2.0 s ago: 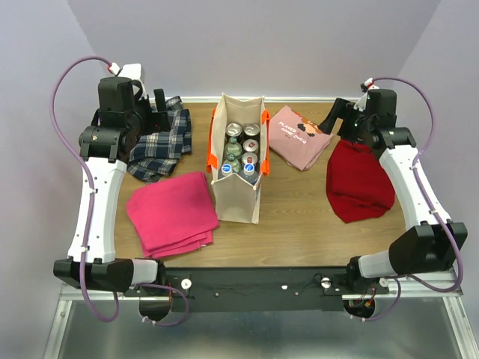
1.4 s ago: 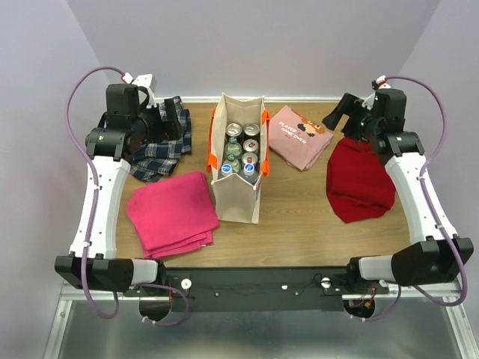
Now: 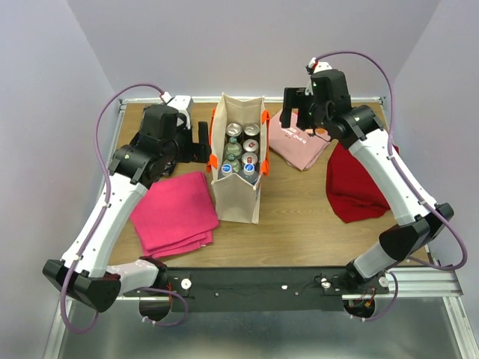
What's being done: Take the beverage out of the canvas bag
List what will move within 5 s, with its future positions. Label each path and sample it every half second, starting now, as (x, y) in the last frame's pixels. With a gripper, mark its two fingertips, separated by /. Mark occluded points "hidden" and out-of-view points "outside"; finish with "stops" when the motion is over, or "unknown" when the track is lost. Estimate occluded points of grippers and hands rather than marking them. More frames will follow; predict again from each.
robot's left gripper: (183, 147)/(210, 149) (201, 168)/(227, 173) (202, 173)/(227, 178) (200, 182)/(224, 188) (201, 182)/(224, 189) (202, 180)/(226, 188) (204, 182)/(227, 191) stops
robot's right gripper: (281, 118)/(307, 117) (273, 130)/(299, 128) (267, 128)/(293, 125) (250, 132)/(275, 126) (231, 149)/(251, 141) (243, 178)/(262, 169) (235, 169)/(255, 161) (238, 174)/(255, 167) (242, 178)/(256, 171) (246, 176)/(253, 173) (245, 176)/(253, 172)

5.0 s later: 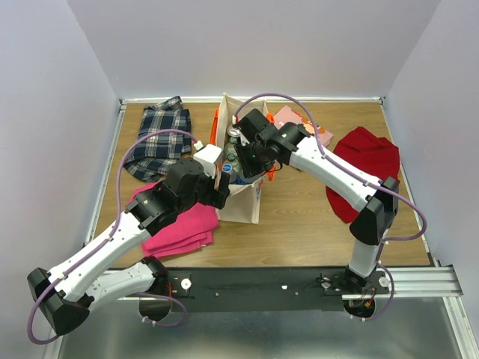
blue-label water bottle: (249, 179) (247, 177) (247, 175) (247, 175) (246, 175) (246, 175) (246, 174) (247, 173) (248, 171) (247, 168) (251, 160)
robot's left gripper: (207, 182)/(229, 192) (207, 182)/(229, 193) (207, 182)/(228, 193) (207, 182)/(228, 193) (207, 182)/(228, 194) (207, 182)/(228, 194) (207, 182)/(228, 194) (205, 181)/(229, 194) (203, 178)/(227, 191) (198, 168)/(224, 180) (195, 163)/(222, 173)
robot's right gripper: (245, 176)/(253, 172) (244, 172)/(251, 169) (243, 166)/(251, 163) (243, 168)/(250, 165) (240, 169)/(250, 165) (237, 168)/(250, 163) (242, 167)/(249, 164) (242, 167)/(249, 164) (241, 161)/(248, 158) (243, 154)/(250, 151) (253, 142)/(261, 139)

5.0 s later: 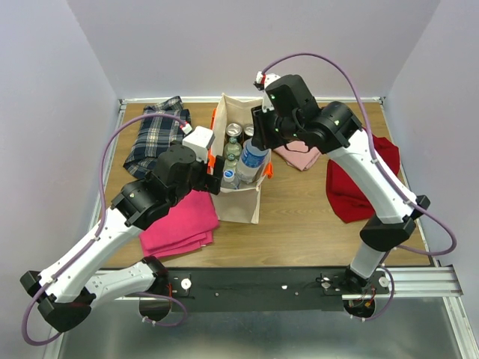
blue-label water bottle: (251, 159) (257, 141) (283, 122) (300, 126) (305, 149) (295, 158) (288, 158) (283, 158) stops
robot's right gripper: (254, 142)/(262, 139) (265, 123)/(274, 120) (290, 100)/(300, 98) (309, 100)/(320, 99) (315, 127)/(323, 127) (298, 136)/(306, 136) (289, 132)/(297, 131) (283, 138)/(291, 137) (280, 139)/(288, 138) (279, 141)/(287, 139) (277, 136)/(293, 135)

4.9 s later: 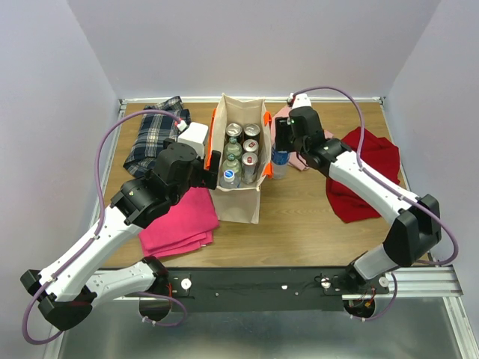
robot's left gripper: (187, 159)/(216, 168) (191, 165)/(219, 175) (191, 173)/(218, 183) (194, 174)/(220, 185) (195, 173)/(221, 184) (195, 172)/(222, 183) (193, 151)/(221, 160) (174, 132)/(202, 133) (176, 151)/(202, 155) (184, 165)/(208, 171) (195, 167)/(219, 175)
robot's right gripper: (276, 139)/(292, 137) (281, 115)/(302, 114) (261, 117)/(280, 114) (245, 132)/(265, 126) (265, 119)/(293, 116) (264, 94)/(293, 96) (258, 108)/(286, 105) (249, 115)/(277, 112) (240, 135)/(268, 127) (232, 148)/(259, 138) (231, 151)/(257, 141)

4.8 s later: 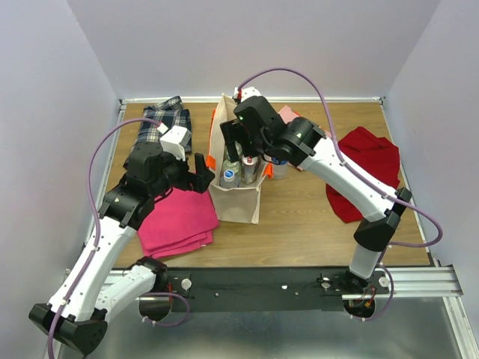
robot's left gripper: (190, 166)/(214, 174) (192, 166)/(217, 173) (191, 166)/(216, 173) (198, 175)/(222, 184) (201, 179)/(224, 189) (198, 178)/(222, 187) (193, 175)/(218, 184) (194, 181)/(217, 190) (196, 183)/(218, 192) stops
robot's right gripper: (231, 150)/(258, 141) (232, 153)/(258, 143) (232, 153)/(259, 143) (231, 158)/(257, 147) (228, 163)/(252, 152) (226, 166)/(249, 155) (222, 168)/(244, 157) (221, 175)/(243, 163) (222, 179)/(242, 168) (222, 182)/(239, 172) (222, 182)/(238, 173)

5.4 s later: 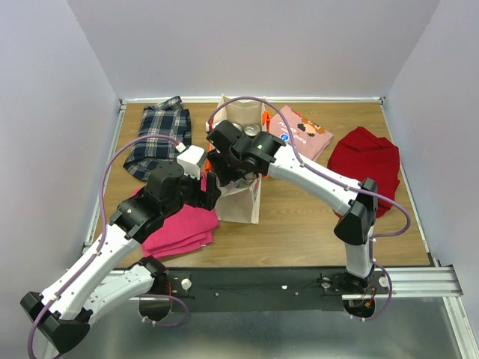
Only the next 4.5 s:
blue-label water bottle: (230, 182) (230, 182) (229, 181) (229, 177) (232, 169) (240, 158) (254, 142) (278, 132) (299, 126) (313, 127)
robot's left gripper: (198, 182)/(220, 191) (198, 182)/(220, 191) (197, 182)/(219, 190) (194, 179)/(218, 188) (192, 176)/(217, 185) (191, 170)/(217, 179) stops
robot's right gripper: (222, 180)/(235, 172) (225, 178)/(232, 174) (225, 178)/(232, 174) (224, 167)/(232, 163) (232, 156)/(240, 152) (244, 142)/(253, 138) (262, 124)/(272, 121) (292, 110)/(303, 108) (310, 101)/(322, 101) (331, 100)/(343, 101)

